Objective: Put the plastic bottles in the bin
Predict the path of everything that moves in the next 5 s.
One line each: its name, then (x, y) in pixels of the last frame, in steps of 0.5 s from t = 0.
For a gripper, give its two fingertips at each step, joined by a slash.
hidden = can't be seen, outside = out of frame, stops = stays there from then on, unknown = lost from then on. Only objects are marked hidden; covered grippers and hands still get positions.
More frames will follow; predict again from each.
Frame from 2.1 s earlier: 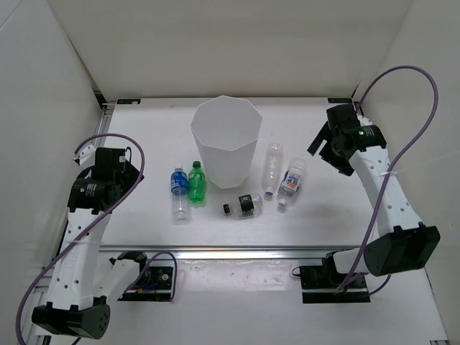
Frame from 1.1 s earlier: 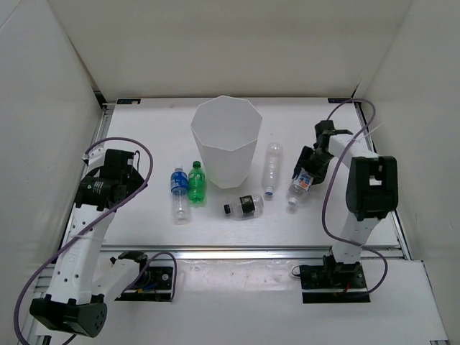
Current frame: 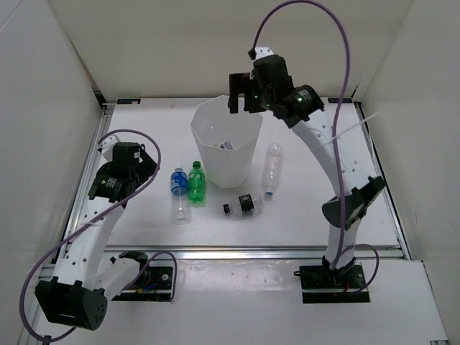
clear bottle with blue label: (180, 194) (180, 194) (176, 180) (174, 106) (227, 81) (236, 133) (233, 139) (233, 139) (233, 139) (234, 139) (236, 139)
clear unlabelled bottle: (272, 170) (272, 170) (272, 170) (272, 170) (272, 170) (272, 170) (275, 169) (268, 143) (248, 87) (218, 140) (216, 145)
robot's left gripper: (132, 182)/(152, 166) (164, 194)/(186, 186) (174, 204)/(187, 199) (157, 103)/(172, 94) (226, 108)/(242, 105) (219, 109)/(245, 106) (140, 129)/(167, 117) (146, 183)/(168, 168) (152, 188)/(172, 172) (166, 184)/(187, 171) (179, 185)/(198, 174)
robot's right gripper: (230, 104)/(257, 101) (245, 103)/(274, 99) (253, 113)/(281, 110) (276, 123)/(301, 129) (283, 136)/(302, 151) (272, 150)/(290, 164) (263, 168)/(277, 176) (283, 121)/(298, 129) (235, 78)/(256, 79) (237, 106)/(267, 104) (251, 117)/(282, 112)

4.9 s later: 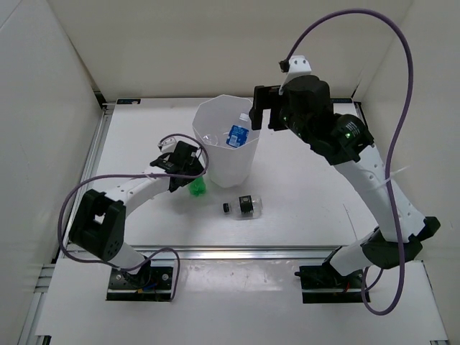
green bottle: (195, 177) (183, 174) (165, 132) (212, 84) (231, 133) (226, 134) stops
small clear bottle with black label and cap: (244, 206) (244, 206) (244, 206) (244, 206) (244, 206) (244, 206) (244, 206) (244, 206) (243, 208) (240, 212) (239, 215)
robot's left gripper: (178, 184)/(198, 173) (179, 188)/(194, 178) (163, 147)/(176, 134) (210, 110)/(227, 105) (189, 103)/(217, 97) (141, 162)/(164, 147) (131, 187)/(154, 171) (136, 191)/(160, 176) (138, 194)/(161, 179) (138, 199)/(160, 183) (136, 203)/(157, 186)
robot's right gripper: (251, 113)/(281, 109) (257, 121)/(287, 116) (262, 124)/(291, 124) (270, 137)/(297, 141) (278, 157)/(299, 169) (248, 192)/(266, 190) (249, 218)/(261, 196) (239, 220)/(247, 196) (239, 216)/(246, 197) (241, 211)/(243, 208) (241, 223)/(249, 206)

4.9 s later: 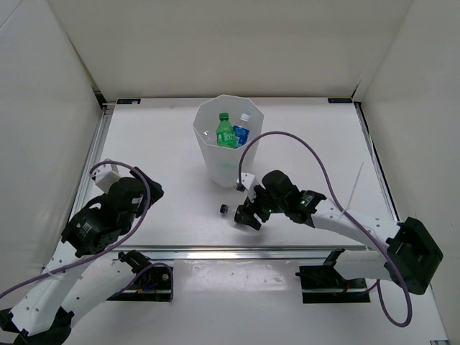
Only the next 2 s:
small clear bottle with black label and cap: (239, 215) (238, 217) (231, 173) (224, 133) (221, 123)
robot's left gripper: (137, 201)/(159, 185) (130, 206)/(152, 189) (127, 208)/(147, 190) (134, 207)/(154, 189) (135, 202)/(156, 184)
robot's right gripper: (241, 222)/(249, 205) (238, 227)/(245, 212) (239, 226)/(244, 212) (223, 124)/(238, 111) (215, 133)/(237, 118)

